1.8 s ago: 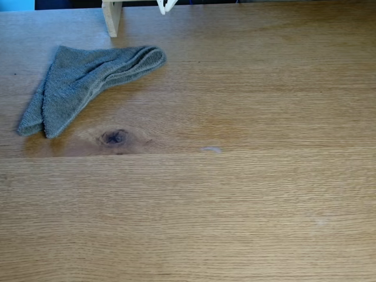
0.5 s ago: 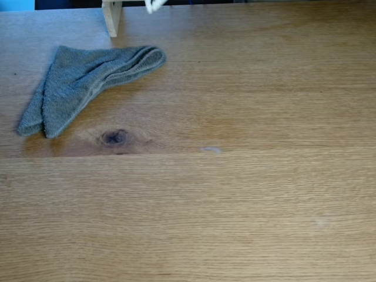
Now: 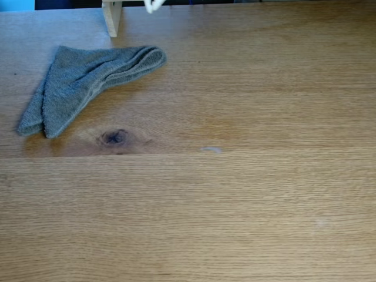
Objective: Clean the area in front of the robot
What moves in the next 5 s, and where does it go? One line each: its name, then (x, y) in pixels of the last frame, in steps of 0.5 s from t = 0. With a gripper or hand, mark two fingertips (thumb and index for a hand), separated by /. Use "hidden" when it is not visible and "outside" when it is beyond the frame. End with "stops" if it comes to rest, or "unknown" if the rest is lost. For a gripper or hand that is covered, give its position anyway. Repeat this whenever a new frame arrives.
gray cloth: (79, 83) (79, 83) (79, 83) (79, 83) (79, 83) (131, 83) (184, 82) (230, 89) (233, 112) (242, 120) (233, 151)
white robot gripper: (150, 13)/(154, 10) (106, 11)/(127, 16) (102, 53)/(139, 63) (90, 71)/(120, 88) (86, 68)/(98, 82) (130, 65)/(141, 70) (174, 61)/(184, 58) (216, 68)/(224, 57) (222, 96)/(228, 84) (230, 112)/(234, 98) (222, 141)/(228, 127)
human hand: outside outside (374, 0)/(352, 2) (350, 19)/(321, 19) (351, 21)/(330, 27) outside outside outside outside outside outside

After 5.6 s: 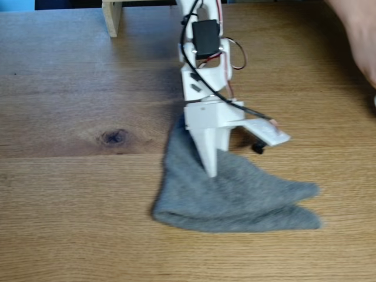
gray cloth: (222, 188) (176, 149) (257, 129) (222, 174) (177, 162) (222, 139) (225, 154) (185, 163) (184, 152) (150, 130) (111, 113)
white robot gripper: (213, 177)/(221, 161) (173, 132)/(184, 120) (245, 122)/(247, 108) (211, 166)/(219, 151) (169, 151)/(180, 138) (209, 132)/(217, 120) (213, 148)/(219, 134) (177, 151)/(188, 139) (174, 126)/(188, 118) (138, 98)/(152, 94) (102, 81)/(118, 81)

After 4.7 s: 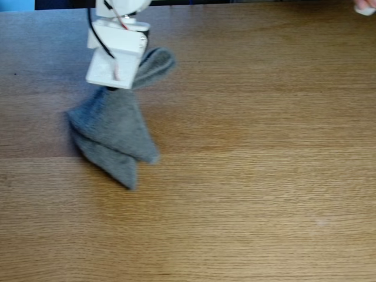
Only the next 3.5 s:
gray cloth: (119, 119) (106, 109) (93, 99) (82, 91) stops
white robot gripper: (107, 86)/(122, 84) (98, 77)/(115, 78) (89, 69)/(109, 73) (102, 59)/(118, 62) (161, 36)/(166, 33) (174, 18)/(178, 15) (179, 14)/(183, 10) (185, 14)/(189, 11)

